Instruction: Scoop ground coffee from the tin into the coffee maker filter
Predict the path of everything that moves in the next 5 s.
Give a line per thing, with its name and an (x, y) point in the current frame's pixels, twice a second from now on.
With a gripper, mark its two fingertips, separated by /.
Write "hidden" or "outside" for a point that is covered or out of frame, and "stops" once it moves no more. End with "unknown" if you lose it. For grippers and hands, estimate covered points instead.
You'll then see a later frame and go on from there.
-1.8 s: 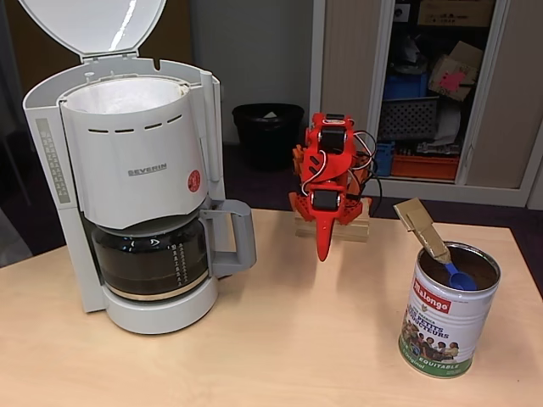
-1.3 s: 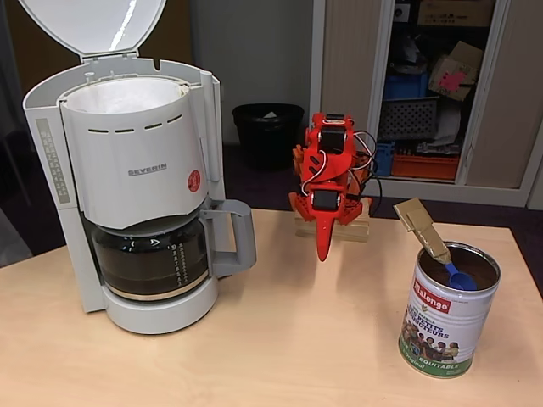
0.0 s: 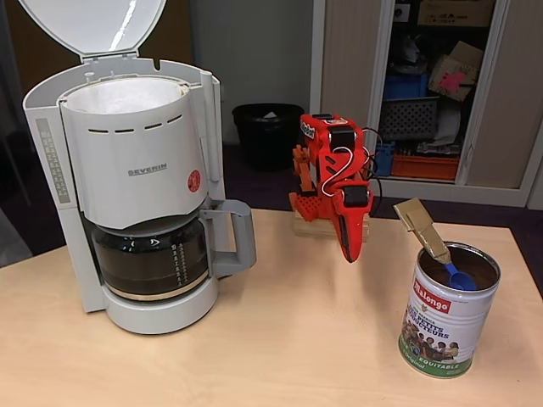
gripper: (350, 262)/(350, 262) (352, 253)/(352, 253) (369, 242)/(377, 232) (390, 225)/(399, 213) (403, 228)/(412, 215) (404, 225)/(416, 212) (406, 226)/(419, 215) (415, 230)/(430, 219) (421, 235)/(434, 225) (422, 233)/(426, 229) (427, 229)/(428, 228)

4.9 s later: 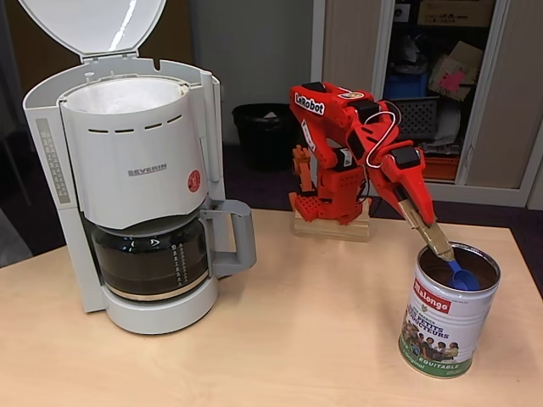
blue scoop with cardboard handle: (437, 242) (435, 239) (436, 239) (439, 243) (442, 245) (447, 241) (447, 233) (448, 230) (453, 229) (459, 227) (456, 222)
Malongo coffee tin: (448, 309) (448, 309) (448, 310) (449, 312) (449, 312) (449, 307) (449, 300) stops
gripper: (427, 229)/(428, 228) (426, 221)/(427, 220) (410, 227)/(412, 226) (408, 236)/(410, 235) (437, 244)/(439, 243) (440, 238)/(442, 237) (442, 229)/(444, 228) (443, 219)/(445, 219) (448, 217)/(451, 217) (461, 215)/(463, 214) (465, 210)/(466, 209)

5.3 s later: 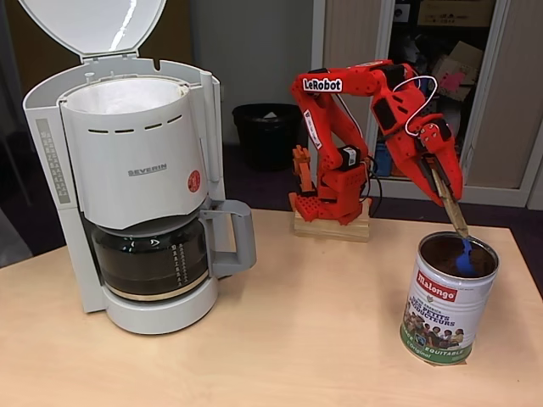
blue scoop with cardboard handle: (455, 219) (433, 219) (428, 219) (427, 213) (431, 206) (431, 212) (441, 206) (446, 192) (436, 175) (409, 130) (361, 91)
gripper: (447, 205)/(449, 205) (421, 210)/(422, 209) (420, 204)/(422, 203) (421, 205)/(423, 204) (427, 189)/(429, 188) (425, 208)/(427, 207) (432, 187)/(433, 186) (442, 186)/(442, 185) (428, 164)/(428, 162) (413, 116)/(413, 114) (384, 69)/(384, 66)

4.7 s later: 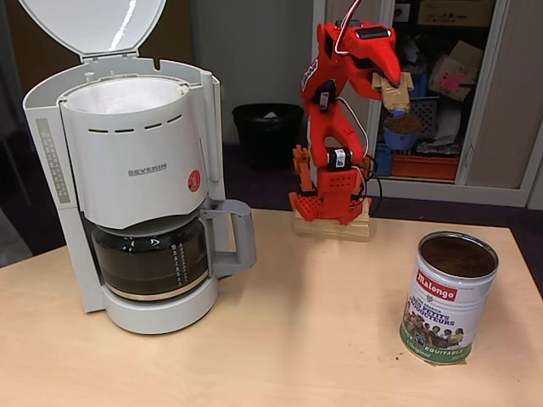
blue scoop with cardboard handle: (397, 109) (329, 75) (262, 41) (211, 33) (191, 38) (181, 44) (175, 48) (173, 48) (172, 48) (167, 42) (159, 31)
gripper: (399, 100)/(399, 98) (352, 66)/(353, 63) (280, 35)/(280, 32) (233, 27)/(232, 25) (215, 32)/(214, 30) (206, 36)/(205, 34) (201, 38)/(199, 36) (210, 34)/(209, 34) (204, 36)/(203, 36) (184, 30)/(184, 30) (180, 17)/(180, 18)

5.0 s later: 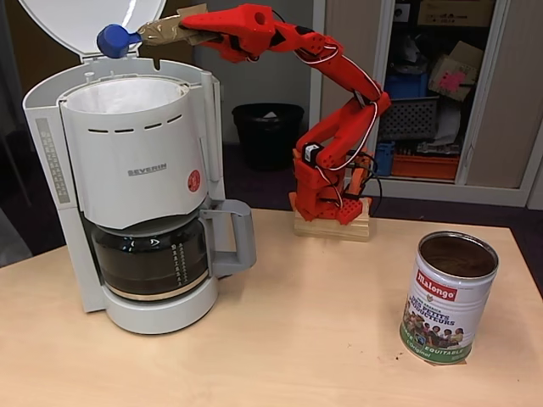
blue scoop with cardboard handle: (159, 32) (163, 10) (165, 2) hidden (367, 37) (443, 166) (443, 188) (436, 214) (439, 213) (451, 213) (466, 225)
gripper: (180, 17)/(179, 19) outside outside outside (387, 51)/(387, 49) (434, 159)/(435, 158) (435, 181)/(436, 180) (430, 200)/(431, 200) (434, 197)/(435, 196) (447, 192)/(448, 192) (468, 207)/(469, 206)

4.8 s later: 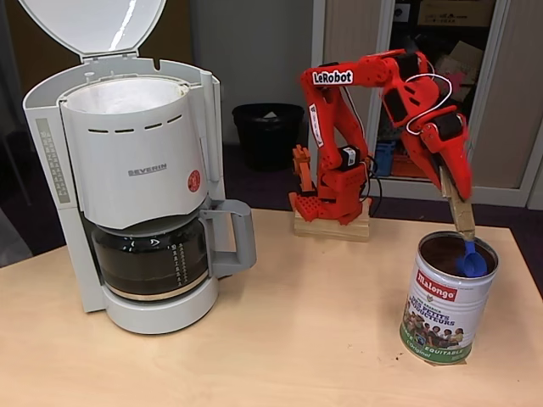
blue scoop with cardboard handle: (463, 221) (469, 230) (456, 231) (454, 233) (465, 237) (464, 239) stops
Malongo coffee tin: (448, 298) (451, 298) (451, 298) (452, 299) (459, 302) (465, 305) stops
gripper: (462, 201)/(463, 201) (468, 215)/(469, 215) (454, 215)/(455, 215) (449, 217)/(450, 216) (463, 227)/(464, 227) (462, 228)/(463, 227) (456, 222)/(459, 221) (457, 226)/(464, 223) (459, 226)/(469, 222) (454, 228)/(463, 223) (444, 230)/(451, 226)

